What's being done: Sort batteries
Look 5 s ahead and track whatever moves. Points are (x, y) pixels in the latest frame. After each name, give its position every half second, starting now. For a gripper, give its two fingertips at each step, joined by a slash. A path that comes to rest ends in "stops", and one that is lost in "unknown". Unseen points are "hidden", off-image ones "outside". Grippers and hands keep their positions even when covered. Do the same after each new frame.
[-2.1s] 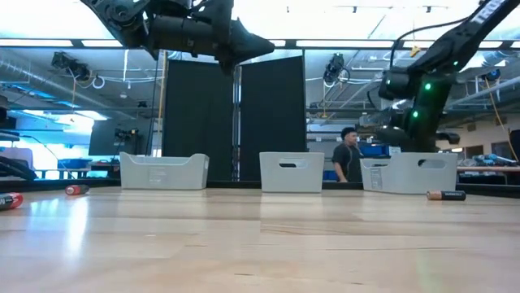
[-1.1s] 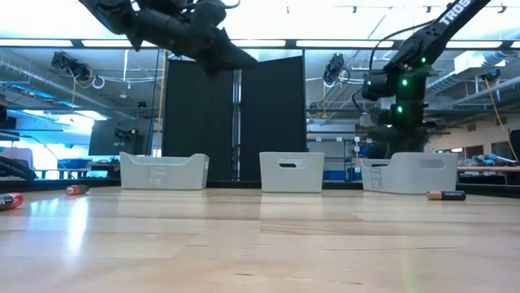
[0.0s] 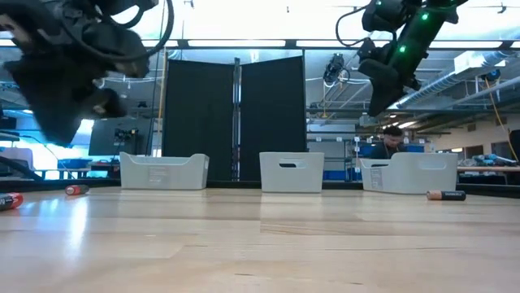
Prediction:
red and silver battery: (7, 201) (7, 201) (7, 201) (5, 201) (52, 192) (166, 164) (249, 112) hidden hidden hidden hidden
robot's left gripper: (62, 144)/(53, 139) (49, 160)/outside (47, 174)/outside (23, 203)/outside (24, 207)/(9, 208) (164, 167)/(161, 168) (240, 115)/(239, 115) (276, 148)/(276, 147) (278, 172)/(278, 172) stops
robot's right gripper: (371, 115)/(373, 115) (371, 115)/(373, 115) (371, 115)/(373, 115) (371, 115)/(373, 115) (371, 115)/(372, 115) (366, 112)/(366, 112) (363, 111)/(363, 111) stops

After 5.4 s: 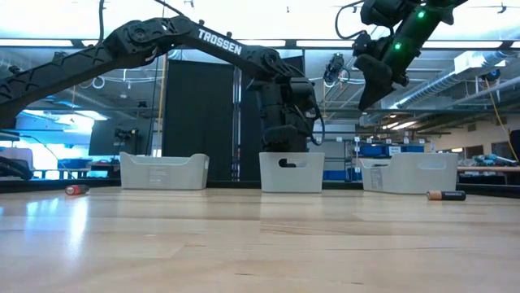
robot's left gripper: (279, 176)/(280, 176) (281, 176)/(282, 176) (288, 164)/(289, 165) (323, 131)/(323, 131) (338, 128)/(338, 128) (353, 132)/(353, 132) (369, 130)/(369, 130) (310, 99)/(310, 99) (251, 93)/(251, 93) (247, 95)/(247, 95) (247, 96)/(247, 96)
robot's right gripper: (360, 109)/(361, 109) (361, 109)/(361, 109) (361, 109)/(362, 109) (358, 109)/(358, 109) (358, 116)/(358, 116) (363, 114)/(364, 114) (368, 110)/(368, 110) (366, 106)/(366, 106) (367, 103)/(367, 103) (417, 110)/(416, 112) outside

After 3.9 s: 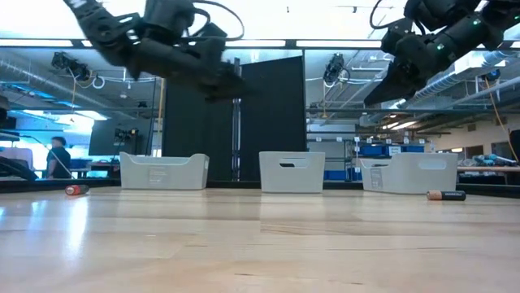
robot's left gripper: (260, 93)/(260, 93) (247, 95)/(247, 95) (247, 95)/(247, 95) (247, 96)/(247, 96) (247, 96)/(247, 96) (249, 88)/(249, 88) (250, 86)/(250, 86) (249, 86)/(249, 86) (249, 88)/(249, 88) (248, 90)/(249, 90) (247, 95)/(247, 95)
robot's right gripper: (366, 102)/(366, 103) (402, 110)/(401, 112) outside/(514, 125) outside outside outside (392, 120)/(392, 120) (391, 170)/(394, 170) (391, 180)/(396, 179) (393, 161)/(397, 161) (386, 119)/(387, 120)

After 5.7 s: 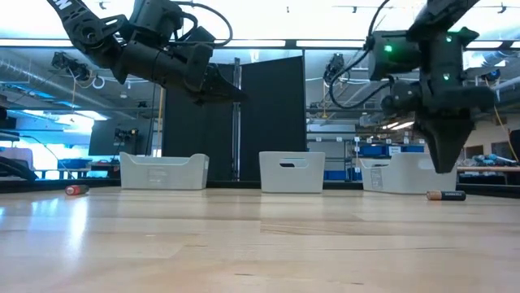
black and copper battery: (446, 195) (446, 195) (429, 185) (333, 133) (295, 83) (290, 67) (291, 65) (277, 61) (255, 56) (224, 64) (171, 132)
robot's left gripper: (246, 97)/(246, 97) (245, 102)/(245, 102) (244, 105)/(244, 105) (250, 89)/(251, 89) (257, 60)/(257, 55) (285, 61)/(286, 49) (293, 54)/(293, 43) (302, 56)/(302, 52) (287, 22)/(287, 18) (234, 59)/(234, 56) (181, 130)/(183, 130)
robot's right gripper: (447, 169)/(443, 171) (457, 186)/(452, 187) (469, 205)/(464, 203) (356, 160)/(355, 162) (291, 85)/(291, 87) (289, 78)/(289, 80) (288, 74)/(288, 76) (289, 75)/(289, 78) (289, 81)/(290, 86) (291, 92)/(293, 96) (293, 96)/(295, 100)

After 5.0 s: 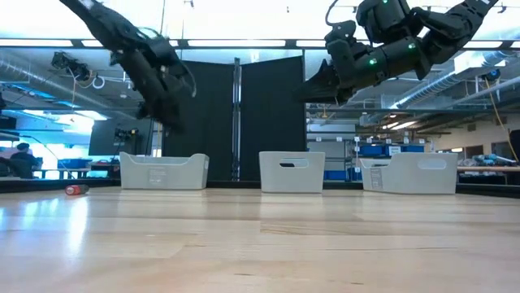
red and silver battery: (77, 190) (77, 190) (77, 190) (77, 190) (77, 190) (77, 190) (77, 190) (80, 190) (96, 190) (167, 124) (238, 58)
robot's left gripper: (181, 130)/(183, 130) (175, 170)/(177, 169) (171, 179)/(174, 179) (179, 154)/(185, 154) (162, 126)/(170, 124) (108, 131)/(119, 131) (71, 178)/(85, 178) (64, 194)/(78, 194) (86, 191)/(90, 191) (163, 145)/(166, 144) (241, 62)/(242, 59)
robot's right gripper: (293, 96)/(295, 100) (293, 96)/(295, 100) (293, 97)/(295, 100) (295, 101)/(296, 104) (296, 104)/(297, 106) (296, 103)/(297, 106) (296, 103)/(296, 106) (296, 103)/(296, 106) (297, 104)/(297, 107) (298, 105)/(298, 108) (286, 44)/(286, 55)

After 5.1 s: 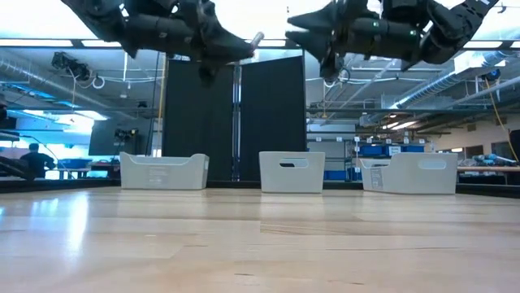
red and silver battery: (253, 45) (276, 33) (299, 21) (296, 56) (294, 91) (293, 149) hidden hidden hidden hidden hidden
robot's left gripper: (250, 52)/(250, 49) (272, 29)/(271, 25) (297, 28)/(296, 24) (290, 52)/(289, 45) (260, 89)/(258, 85) (244, 109)/(242, 105) (247, 104)/(245, 100) (247, 104)/(245, 100) (247, 104)/(246, 101) (253, 90)/(253, 85) (254, 90)/(254, 86)
robot's right gripper: (288, 25)/(286, 37) (290, 8)/(288, 24) (291, 7)/(288, 22) (289, 22)/(289, 26) (280, 77)/(281, 79) (279, 152)/(280, 152) (285, 169)/(287, 169) (290, 181)/(291, 181) (288, 156)/(292, 155) (341, 128)/(341, 128) outside/(504, 128)

